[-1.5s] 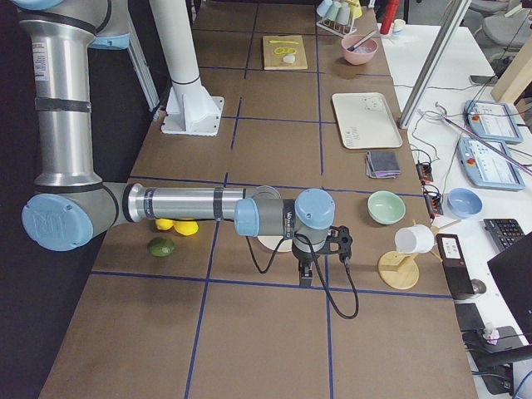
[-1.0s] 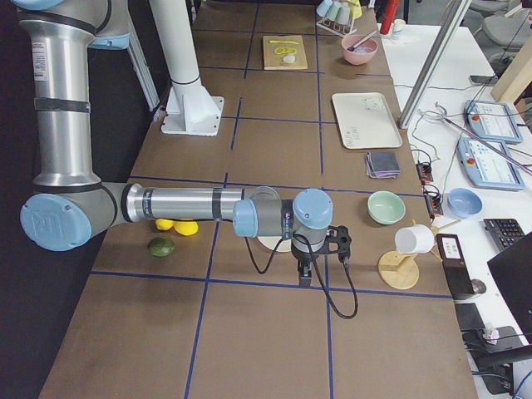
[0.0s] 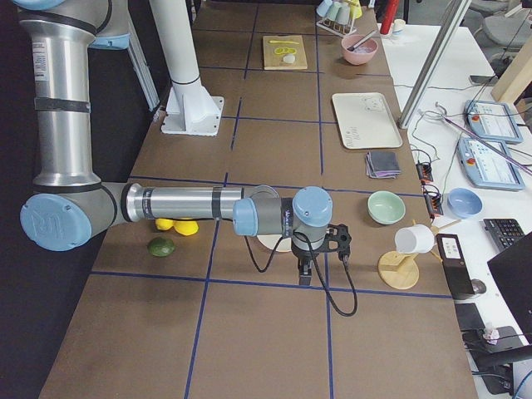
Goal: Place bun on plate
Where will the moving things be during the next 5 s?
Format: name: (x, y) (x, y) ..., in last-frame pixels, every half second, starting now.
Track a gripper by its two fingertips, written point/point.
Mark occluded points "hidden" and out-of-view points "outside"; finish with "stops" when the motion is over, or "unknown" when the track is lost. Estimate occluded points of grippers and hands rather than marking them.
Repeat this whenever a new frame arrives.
round cream plate: (282, 230) (282, 230) (282, 230) (282, 230) (282, 230) (282, 230) (282, 228) (284, 217) (292, 183) (307, 143) (302, 122)
robot's right gripper: (303, 249)/(303, 278) (301, 238)/(299, 264) (291, 233)/(289, 258) (280, 237)/(278, 260) (275, 240)/(273, 263) (276, 241)/(274, 262) (277, 248)/(277, 255) (279, 241)/(279, 242) (289, 208)/(289, 210) (305, 160)/(305, 161) (296, 131)/(296, 132)

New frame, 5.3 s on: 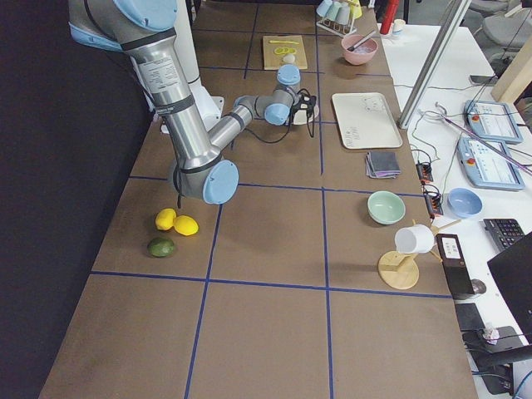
robot's left gripper: outside outside outside outside outside (290, 14)/(289, 22) (290, 38)/(291, 47) (289, 49)/(289, 58) (288, 53)/(288, 62) stops
robot's right gripper: (292, 123)/(291, 124) (288, 125)/(288, 125) (287, 126)/(287, 127) (292, 119)/(288, 130) (301, 114)/(296, 131) (310, 123)/(309, 139) (318, 134)/(321, 151) (324, 155)/(329, 174) (325, 162)/(330, 181) stops

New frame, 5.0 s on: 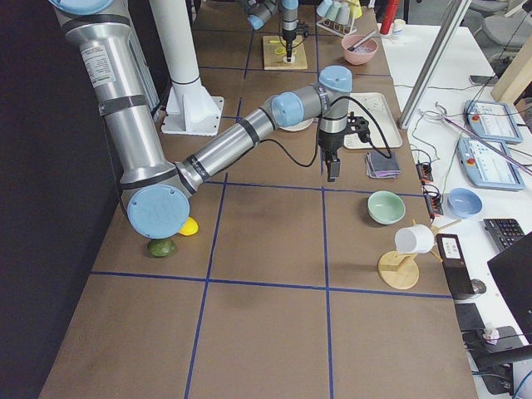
small white bun: (289, 59) (289, 59) (291, 59) (295, 59) (296, 71) (298, 85) (296, 97) (291, 109) (288, 114) stops
robot's left gripper: (288, 56)/(288, 62) (288, 57)/(288, 62) (289, 58)/(289, 60) (294, 59)/(294, 61) (299, 63)/(300, 65) (298, 81)/(299, 84) (293, 97)/(295, 100) (290, 107)/(291, 111) (287, 112)/(288, 116) (287, 110)/(288, 118) (287, 106)/(290, 118)
robot's right gripper: (325, 162)/(331, 181) (325, 161)/(331, 180) (325, 161)/(331, 180) (323, 160)/(328, 180) (321, 166)/(326, 186) (311, 191)/(317, 214) (303, 215)/(308, 241) (301, 229)/(306, 257) stops

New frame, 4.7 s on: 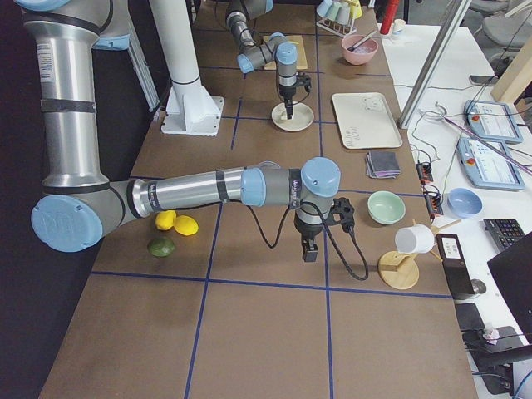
robot's left gripper: (286, 109)/(289, 119) (291, 101)/(293, 113) (299, 71)/(300, 82) (312, 37)/(310, 47) (317, 7)/(314, 15) outside outside/(296, 0) stops
robot's right gripper: (302, 229)/(306, 257) (298, 232)/(302, 260) (291, 240)/(294, 269) (295, 241)/(297, 270) stops

